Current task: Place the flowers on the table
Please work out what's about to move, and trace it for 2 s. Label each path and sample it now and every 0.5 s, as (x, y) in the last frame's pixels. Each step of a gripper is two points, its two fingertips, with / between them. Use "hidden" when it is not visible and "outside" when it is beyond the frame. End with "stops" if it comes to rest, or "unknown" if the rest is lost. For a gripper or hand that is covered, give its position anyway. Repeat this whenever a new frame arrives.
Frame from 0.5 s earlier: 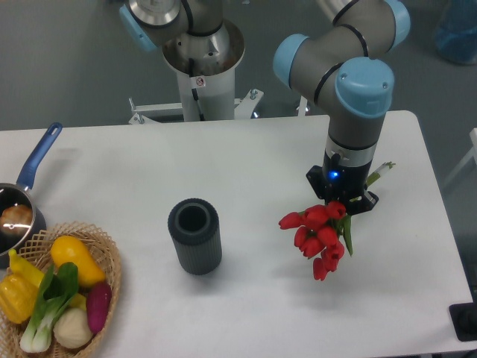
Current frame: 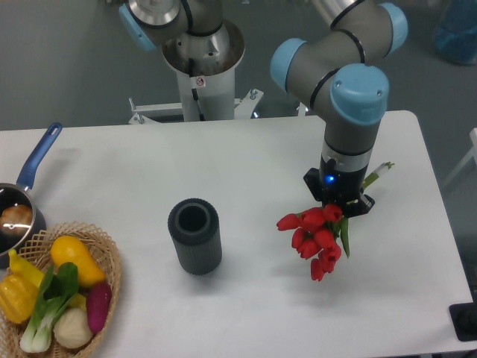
red tulip bouquet: (328, 227) (311, 238) (298, 253) stops
gripper: (337, 218)/(331, 214) (320, 229)/(313, 224) (326, 237)/(297, 217) (333, 237)/(298, 214) (339, 235)/(303, 213)

